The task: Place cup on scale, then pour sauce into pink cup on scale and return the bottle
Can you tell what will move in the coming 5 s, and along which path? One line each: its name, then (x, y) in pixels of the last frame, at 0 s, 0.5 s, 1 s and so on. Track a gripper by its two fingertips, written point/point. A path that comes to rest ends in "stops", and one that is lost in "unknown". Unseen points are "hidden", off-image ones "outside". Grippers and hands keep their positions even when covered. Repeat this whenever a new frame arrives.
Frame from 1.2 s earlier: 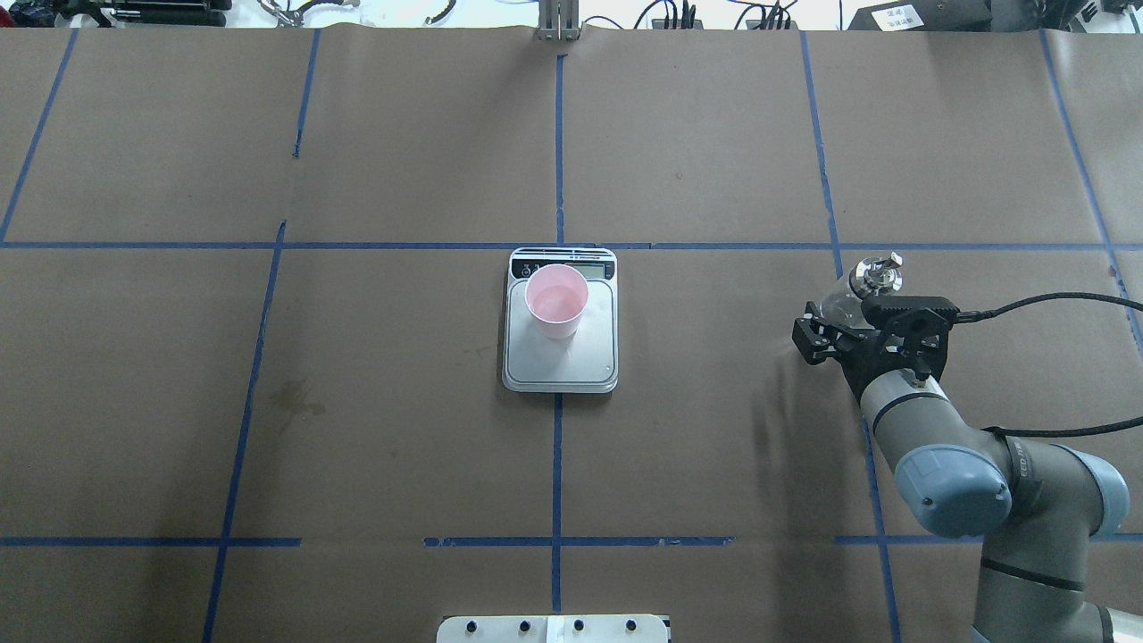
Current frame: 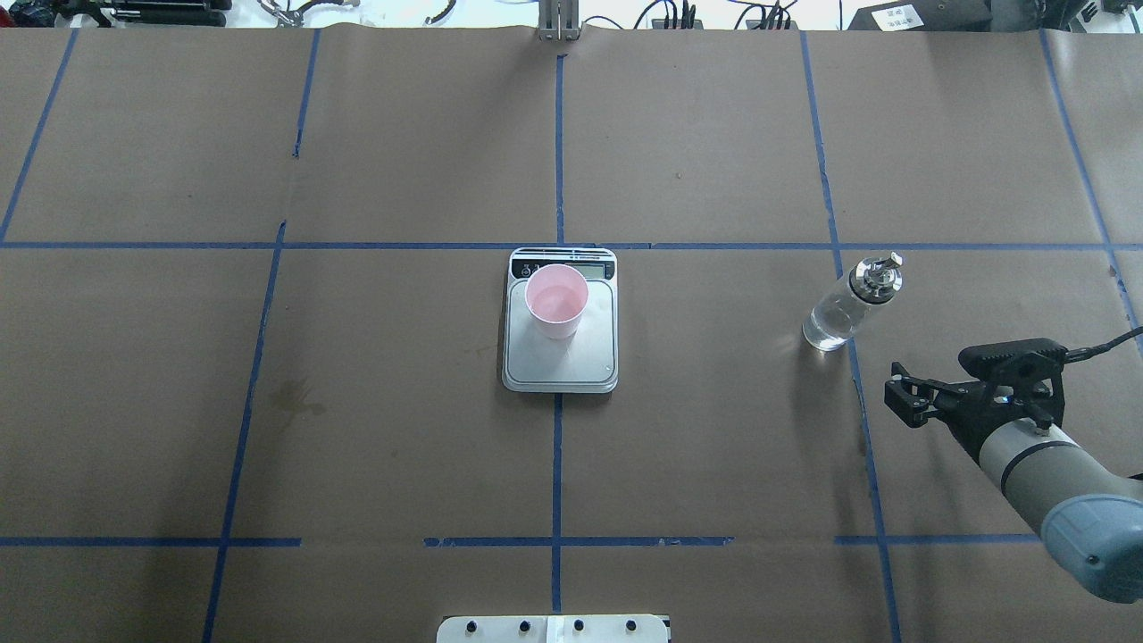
black robot gripper: (897, 368)/(947, 377) (977, 321)/(1022, 330) outside outside outside outside outside outside outside outside outside

